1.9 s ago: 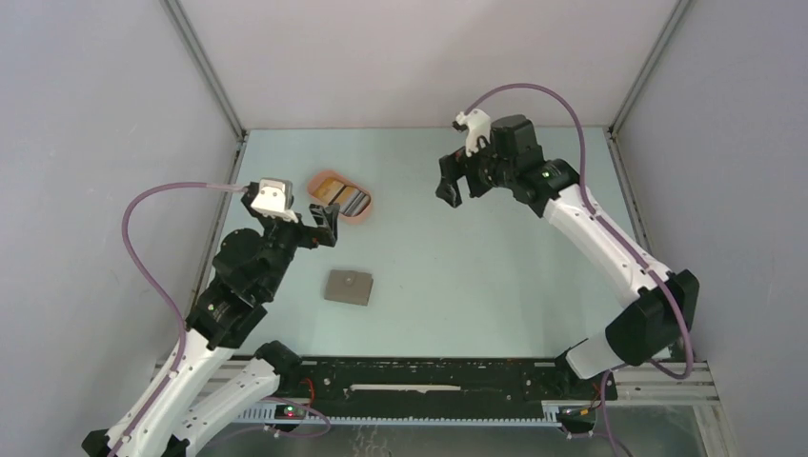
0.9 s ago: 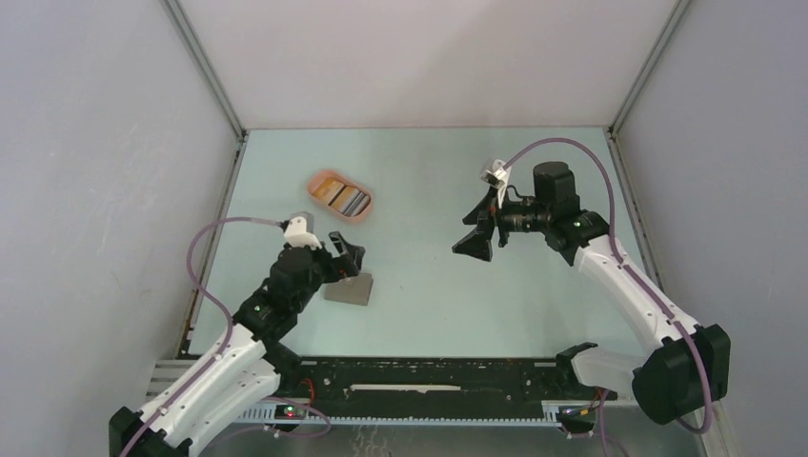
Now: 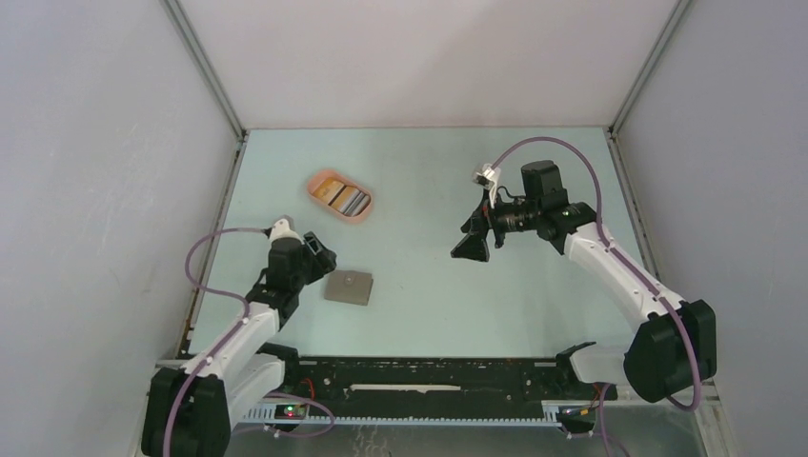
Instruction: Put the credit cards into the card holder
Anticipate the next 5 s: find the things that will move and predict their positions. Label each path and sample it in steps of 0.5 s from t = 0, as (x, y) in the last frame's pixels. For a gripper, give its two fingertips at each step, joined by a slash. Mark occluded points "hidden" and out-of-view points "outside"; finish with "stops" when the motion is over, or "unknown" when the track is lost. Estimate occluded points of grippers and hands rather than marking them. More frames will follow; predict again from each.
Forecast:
gray-brown folding card holder: (348, 287) (348, 287) (392, 292) (436, 297) (454, 301) (456, 300) (455, 298) (455, 287) stops
robot's left gripper: (315, 263)/(332, 255) (324, 278)/(337, 270) (366, 277)/(367, 277) (436, 278)/(436, 278) (444, 284)/(444, 284) (443, 284)/(443, 284) (439, 282)/(439, 282) (422, 272)/(435, 275) (407, 286)/(425, 286) (409, 288)/(426, 288) (418, 288)/(434, 289)
robot's right gripper: (452, 252)/(461, 231) (448, 255)/(457, 232) (450, 262)/(455, 237) (464, 308)/(460, 275) (456, 302)/(455, 286) (456, 290)/(456, 290) (463, 278)/(463, 278) (463, 259)/(463, 259) (460, 259)/(460, 259) (480, 244)/(480, 244) (500, 260)/(500, 260)

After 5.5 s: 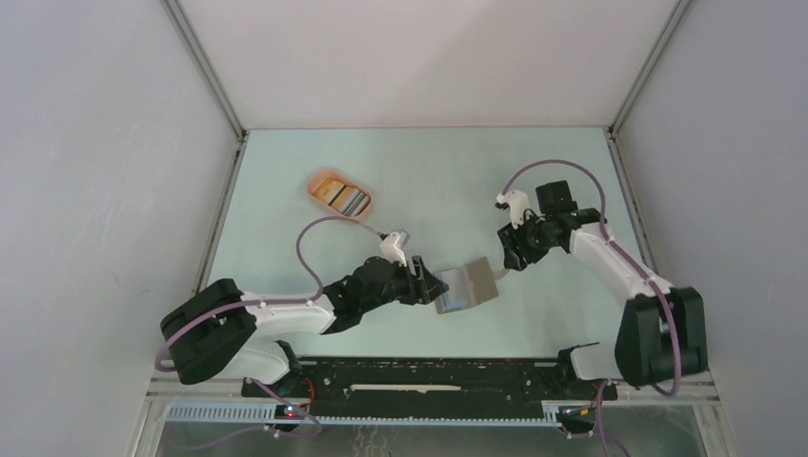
robot's left gripper: (431, 285)/(447, 286) (443, 287)/(457, 289) (448, 292)/(462, 293) (449, 293)/(465, 294) (459, 292)/(474, 294) (451, 281)/(470, 283) (442, 291)/(463, 293) (440, 294)/(461, 295) (442, 294)/(462, 295) stops
robot's right gripper: (506, 265)/(519, 255) (477, 258)/(486, 244) (472, 276)/(478, 270) (479, 280)/(482, 278) stops

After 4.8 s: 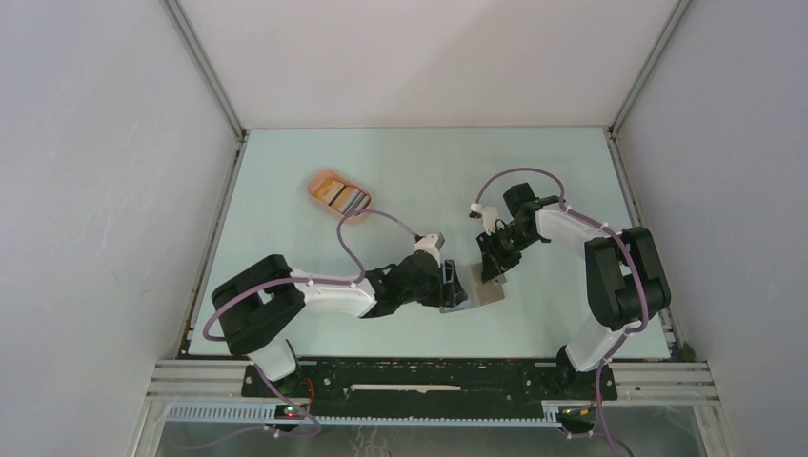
gray-brown folding card holder: (471, 288) (471, 288) (471, 288) (473, 288) (476, 287) (479, 286) stops
robot's left gripper: (447, 294)/(465, 296) (449, 292)/(467, 293) (450, 293)/(468, 294) (448, 296)/(467, 296) (450, 297)/(469, 297) (459, 293)/(477, 294) (469, 288)/(486, 288) (476, 284)/(491, 283) (478, 283)/(493, 281) (491, 278)/(506, 278) (490, 277)/(506, 277)
robot's right gripper: (483, 280)/(486, 278) (484, 281)/(486, 280) (484, 281)/(486, 279) (483, 281)/(486, 279) (483, 281)/(486, 279) (483, 281)/(486, 279) (483, 282)/(486, 280) (487, 274)/(491, 272) (500, 261)/(505, 259) (507, 260)/(514, 258) (509, 265)/(509, 265)

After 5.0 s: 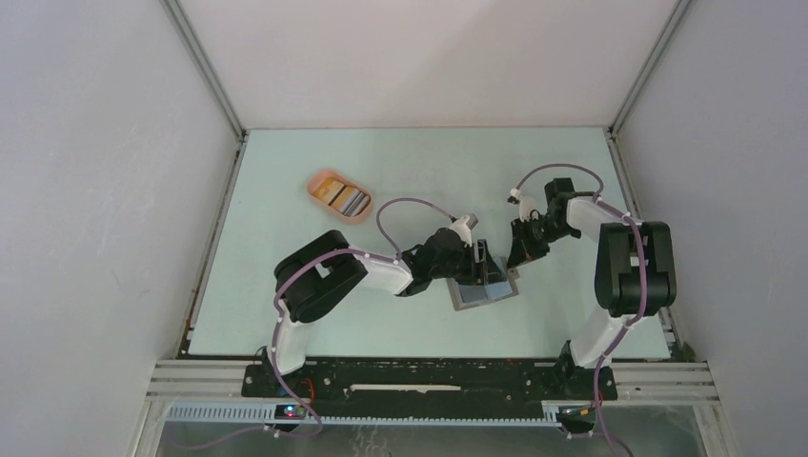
robot's left gripper: (490, 277)/(505, 277) (486, 278)/(500, 279) (485, 278)/(500, 278) (484, 267)/(498, 269) (462, 279)/(478, 280) (460, 285)/(478, 286) (458, 291)/(477, 292) stops

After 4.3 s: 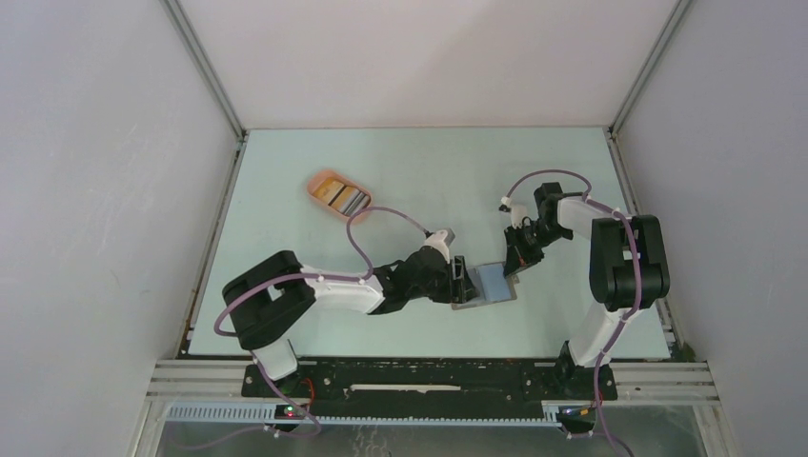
robot's left gripper: (460, 292)/(478, 293) (461, 294)/(478, 295) (466, 292)/(484, 293) (470, 291)/(487, 292) (479, 284)/(497, 285) (489, 280)/(505, 281) (490, 279)/(504, 279) (489, 277)/(502, 277) (447, 245)/(467, 251) (358, 213)/(391, 218) (357, 196)/(376, 205)
robot's right gripper: (504, 275)/(504, 275) (504, 275)/(504, 275) (504, 275)/(504, 275) (504, 275)/(504, 275) (503, 275)/(503, 275) (503, 271)/(503, 271) (505, 261)/(505, 261) (497, 277)/(497, 277) (496, 265)/(496, 264) (484, 236)/(490, 223) (484, 244)/(489, 234)

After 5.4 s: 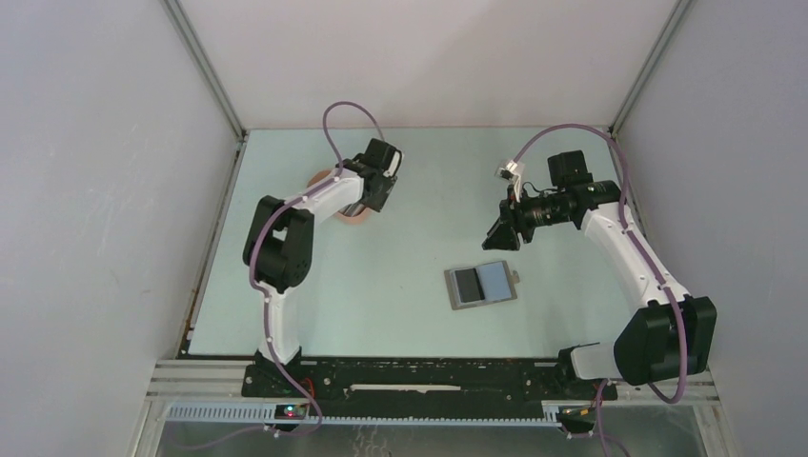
pink oval tray of cards: (340, 197) (341, 199) (372, 223) (397, 239) (406, 244) (406, 242) (405, 241) (401, 246) (396, 254) stops
robot's left gripper: (362, 200)/(373, 206) (368, 211)/(369, 212) (401, 231)/(401, 231) (438, 252)/(443, 252) (413, 219)/(432, 223) (364, 217)/(380, 225) (371, 220)/(375, 222) (366, 243)/(366, 243) (360, 260)/(361, 260) (354, 262)/(365, 260) (336, 242)/(365, 241)
robot's right gripper: (483, 245)/(488, 235) (483, 246)/(488, 236) (484, 245)/(489, 235) (487, 243)/(492, 235) (489, 244)/(494, 235) (488, 244)/(493, 236) (488, 245)/(493, 236) (486, 246)/(490, 238) (465, 256)/(470, 250) (451, 258)/(457, 250) (417, 246)/(426, 232)

